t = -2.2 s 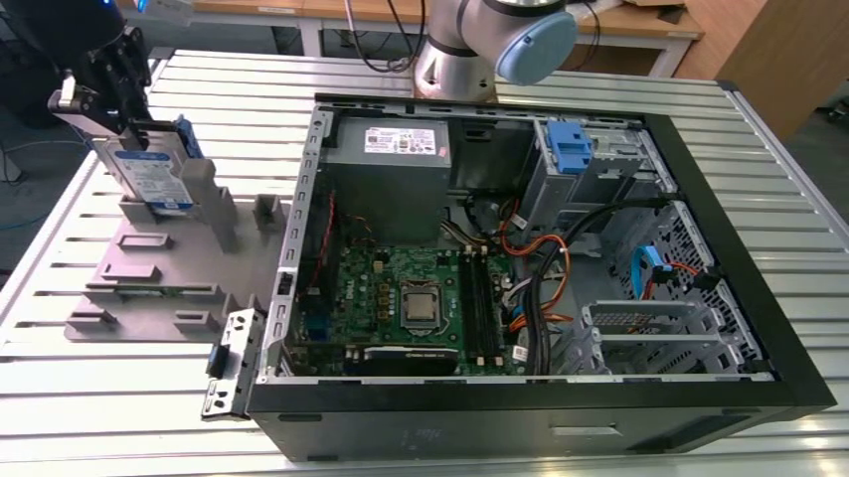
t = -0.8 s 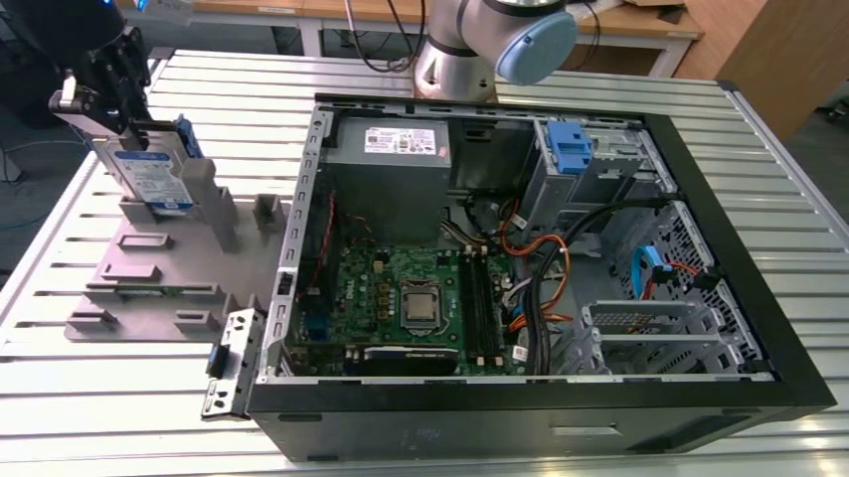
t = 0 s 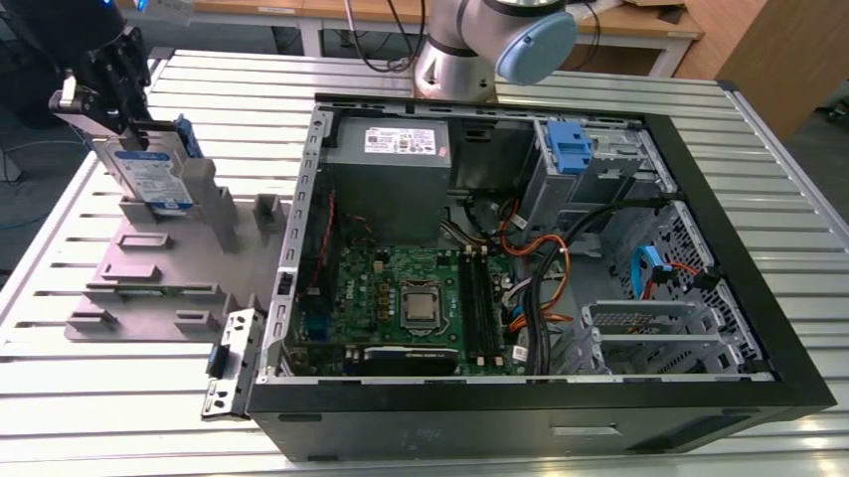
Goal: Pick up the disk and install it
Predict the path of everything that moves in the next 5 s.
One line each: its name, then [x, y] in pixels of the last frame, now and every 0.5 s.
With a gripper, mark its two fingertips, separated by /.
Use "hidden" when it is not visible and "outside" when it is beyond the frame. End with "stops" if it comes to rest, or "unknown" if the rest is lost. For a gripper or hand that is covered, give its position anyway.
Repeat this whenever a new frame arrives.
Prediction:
hard disk in blue caddy: [158, 174] [156, 171] [153, 166] [150, 160] [146, 153] [143, 147] [140, 142] [138, 137] [135, 132] stops
gripper: [149, 134]/[141, 150] [148, 132]/[140, 148] [145, 127]/[137, 142] [142, 120]/[133, 135] [138, 112]/[129, 127] [133, 103]/[124, 119] [129, 94]/[119, 110] [125, 87]/[116, 103] stops

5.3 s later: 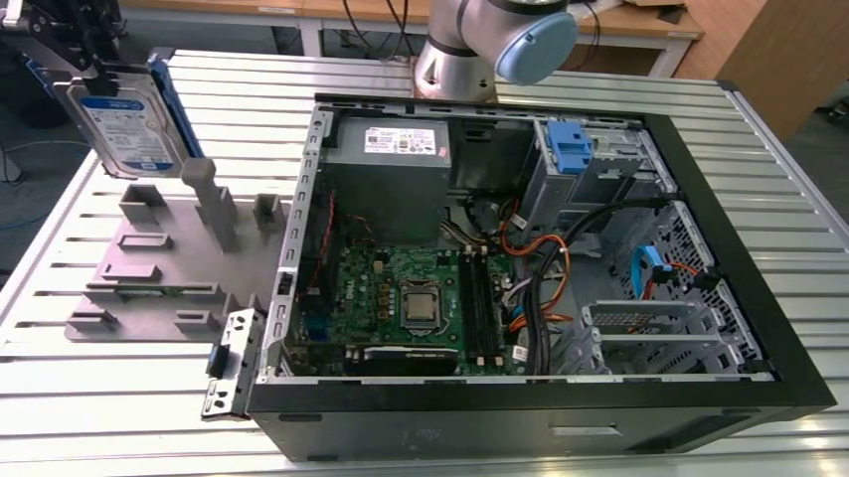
hard disk in blue caddy: [131, 125] [129, 120] [127, 115] [123, 110] [120, 103] [116, 96] [112, 89] [108, 82] [104, 76] [101, 70] [100, 65]
gripper: [121, 79]/[111, 95] [119, 74]/[109, 90] [116, 68]/[105, 84] [113, 63]/[102, 78] [110, 56]/[99, 72] [105, 48]/[94, 63] [101, 38]/[89, 54] [97, 30]/[85, 45] [93, 21]/[81, 37] [90, 15]/[78, 30] [88, 12]/[76, 27]

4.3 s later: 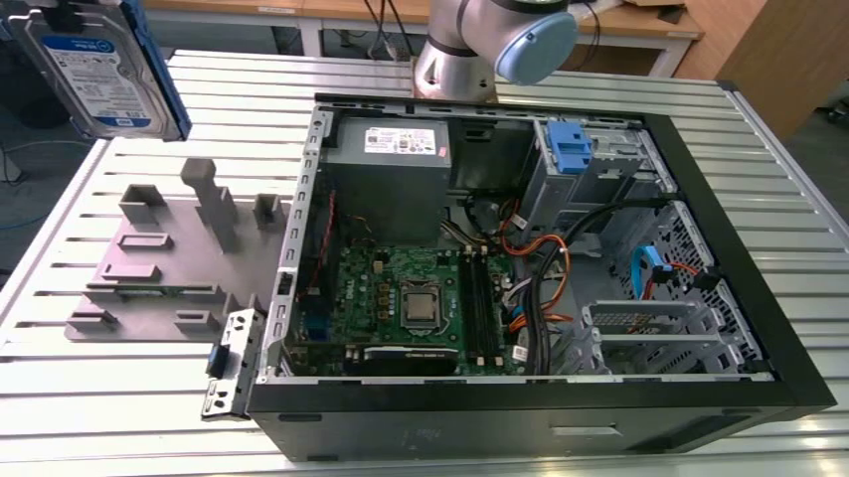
hard disk in blue caddy: [102, 72] [100, 67] [99, 63] [97, 60] [94, 54] [92, 50] [91, 46] [89, 42] [87, 39] stops
gripper: [91, 17]/[79, 32] [89, 13]/[76, 28] [87, 10]/[75, 25] [85, 5]/[72, 20] outside/[69, 15] outside/[66, 9] outside/[64, 4] outside/[62, 1] outside stops

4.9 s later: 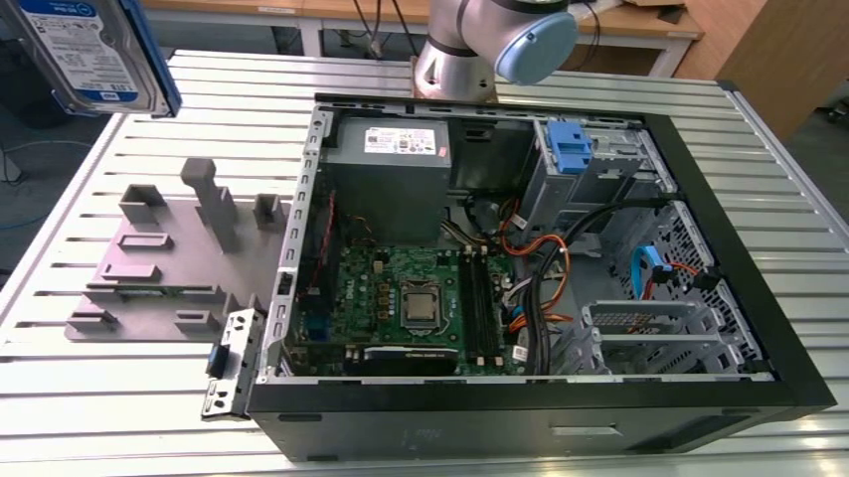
hard disk in blue caddy: [86, 37] [82, 30] [78, 22] [74, 13] [75, 11] [76, 9] [77, 8] [78, 6] [88, 6] [99, 6] [111, 7]

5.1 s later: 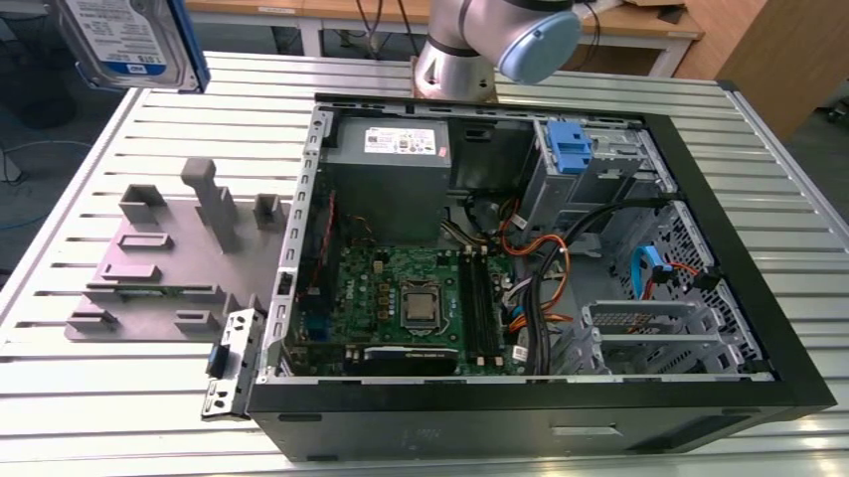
hard disk in blue caddy: [114, 7] [125, 7] [137, 7] [150, 8] [163, 8] [176, 8] [188, 9] [200, 9] [213, 10] [227, 10] [242, 11]

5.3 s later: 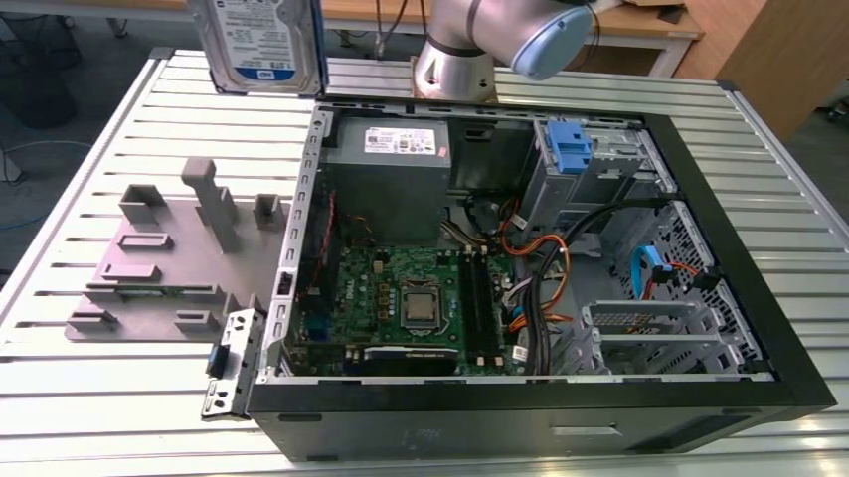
hard disk in blue caddy: [252, 12] [271, 12] [290, 12] [310, 13] [329, 14] [349, 15] [369, 16] [388, 17] [407, 18] [427, 19] [447, 20]

